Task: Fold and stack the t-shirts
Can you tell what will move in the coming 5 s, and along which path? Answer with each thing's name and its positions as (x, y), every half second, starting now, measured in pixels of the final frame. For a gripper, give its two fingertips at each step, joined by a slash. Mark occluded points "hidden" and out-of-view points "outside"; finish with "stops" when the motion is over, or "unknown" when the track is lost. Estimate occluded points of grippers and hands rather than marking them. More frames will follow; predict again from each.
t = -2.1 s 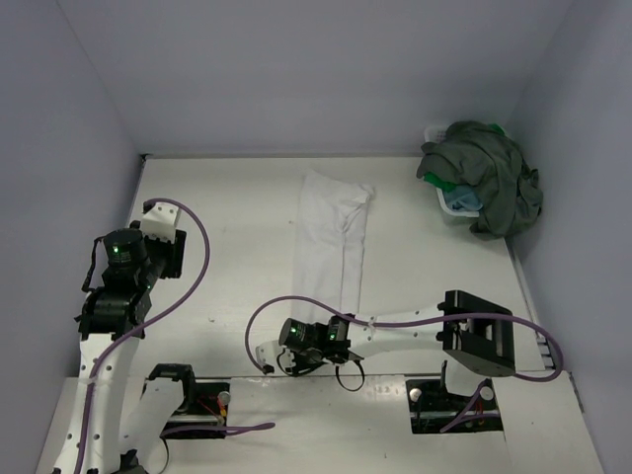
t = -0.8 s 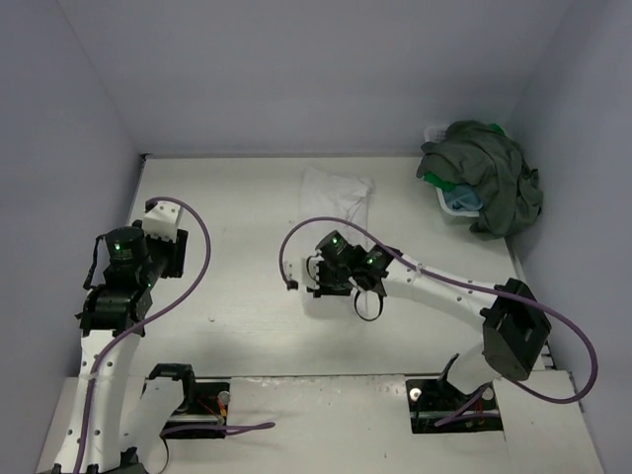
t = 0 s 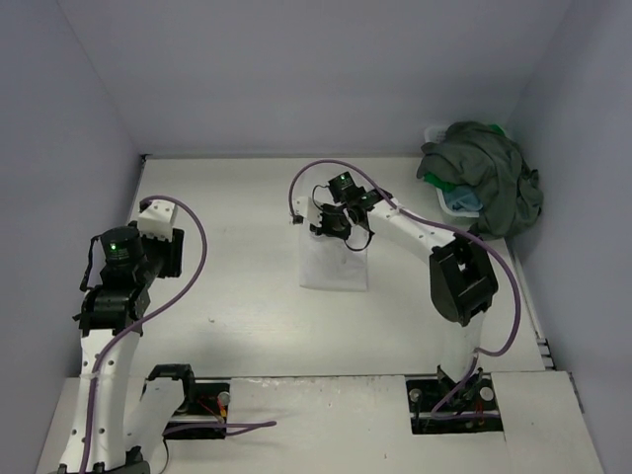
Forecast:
white t-shirt: (335, 230) (335, 227) (336, 225) (340, 223) (340, 222) (341, 222) (341, 222) (341, 218) (342, 222) (338, 245) (331, 267)
robot's right gripper: (327, 235)/(327, 234) (328, 222)/(329, 221) (325, 224)/(326, 218) (342, 213)/(348, 204) (345, 194)/(352, 184) (345, 272)/(351, 254) (336, 278)/(341, 260) (334, 269)/(338, 253) (336, 262)/(336, 261) (330, 286)/(330, 285) (327, 312)/(327, 311)

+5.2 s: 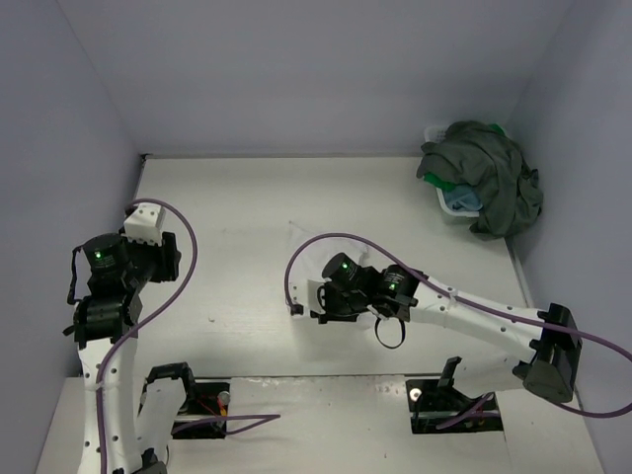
white t-shirt: (329, 275) (321, 274) (321, 271) (319, 267) (317, 264) (316, 261) (315, 260) (315, 260) (317, 260) (328, 259) (328, 259)
robot's left gripper: (159, 253)/(175, 255) (159, 253)/(175, 255) (159, 253)/(175, 255) (159, 252)/(175, 254) (159, 253)/(175, 254) (160, 252)/(176, 254) (176, 255)/(190, 257) (244, 239)/(254, 246) (274, 238)/(280, 243) (299, 234)/(299, 234) (312, 244)/(312, 244)
robot's right gripper: (326, 311)/(326, 310) (321, 273)/(321, 272) (327, 250)/(327, 249) (323, 247)/(323, 245) (322, 247)/(323, 242) (319, 242)/(325, 228) (331, 213)/(336, 204) (345, 254)/(345, 254) (346, 262)/(346, 262) (364, 238)/(368, 234) (384, 216)/(386, 214)

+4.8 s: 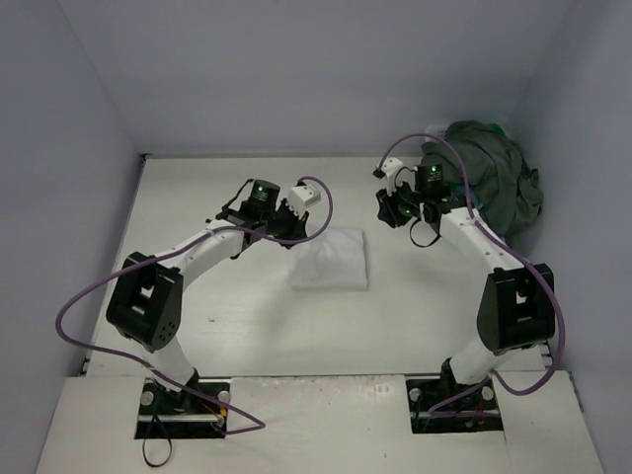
robot's left gripper: (307, 241)/(307, 241) (320, 247)/(320, 247) (316, 258)/(316, 258) (313, 251)/(314, 251) (307, 232)/(308, 232) (283, 244)/(283, 244) (282, 255)/(284, 256) (282, 254)/(293, 255) (285, 253)/(296, 251) (278, 247)/(294, 245) (293, 247)/(308, 247)
robot's right gripper: (379, 217)/(382, 214) (390, 219)/(392, 218) (392, 221)/(393, 220) (389, 229)/(390, 227) (340, 249)/(340, 249) (326, 258)/(326, 258) stops

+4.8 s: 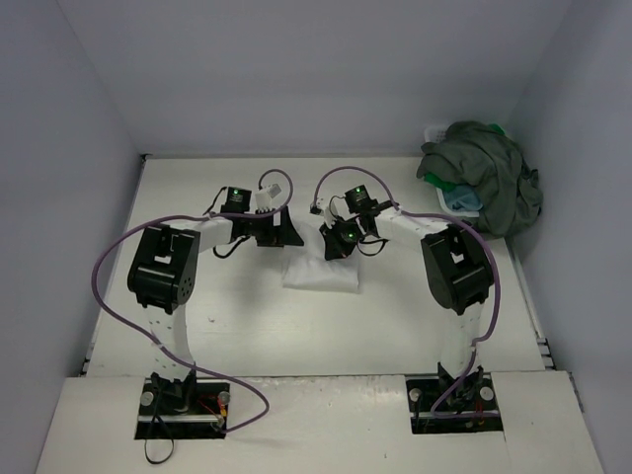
white t-shirt: (322, 258) (325, 262) (328, 266) (309, 257) (259, 235) (216, 218) (202, 211) (188, 200) stops
robot's left gripper: (287, 247)/(302, 246) (310, 250)/(323, 251) (316, 261)/(316, 261) (292, 251)/(292, 251) (243, 229)/(243, 229) (194, 204)/(194, 204) (186, 207)/(186, 207) (172, 197)/(173, 197) (161, 194)/(172, 196) (148, 182)/(162, 184) (150, 175)/(165, 176)
robot's right gripper: (325, 259)/(325, 259) (325, 259)/(325, 259) (327, 258)/(327, 258) (361, 215)/(361, 215) (372, 227)/(372, 227) stops

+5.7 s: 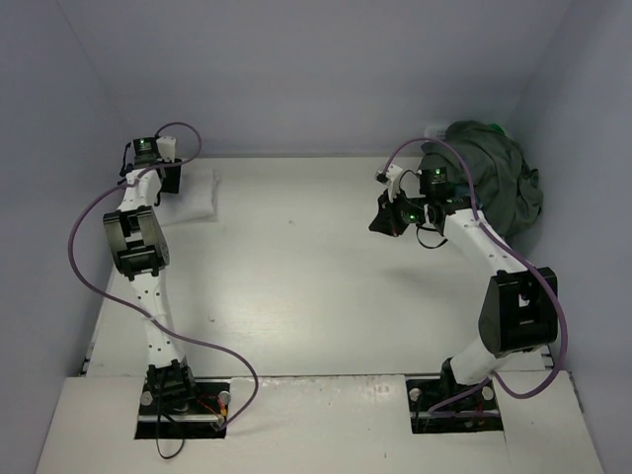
robot's left gripper: (159, 189)/(173, 190) (156, 186)/(170, 188) (147, 166)/(164, 168) (172, 170)/(188, 172) (183, 200)/(197, 203) (184, 202)/(198, 204) (171, 160)/(188, 162) (192, 190)/(208, 195) (193, 217)/(210, 222) (186, 216)/(206, 221) (187, 215)/(206, 220)
robot's right gripper: (370, 229)/(370, 229) (370, 229)/(370, 229) (370, 229)/(370, 229) (370, 229)/(370, 229) (370, 230)/(370, 230) (370, 230)/(370, 230) (385, 222)/(386, 222) (449, 184)/(451, 183) (487, 197)/(496, 196) (483, 179)/(501, 177) (470, 187)/(477, 186)

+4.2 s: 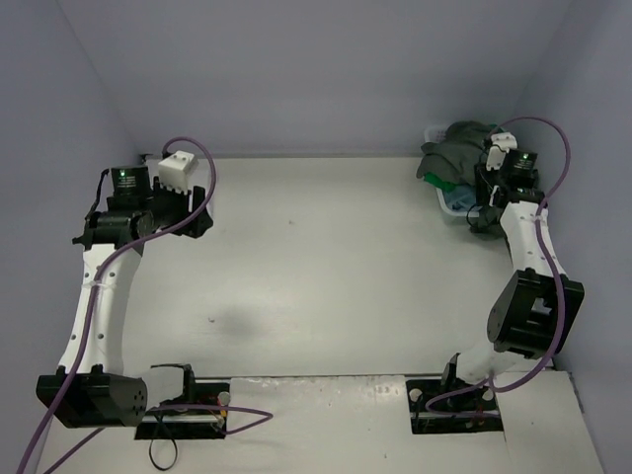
robot's right gripper: (483, 195)/(497, 194) (479, 178)/(496, 177) (473, 185)/(473, 185) (481, 176)/(482, 176) (474, 179)/(489, 178) (476, 178)/(477, 178) (481, 168)/(491, 167) (481, 169)/(494, 167) (479, 175)/(483, 175) (482, 174)/(482, 174) (535, 112)/(535, 112)

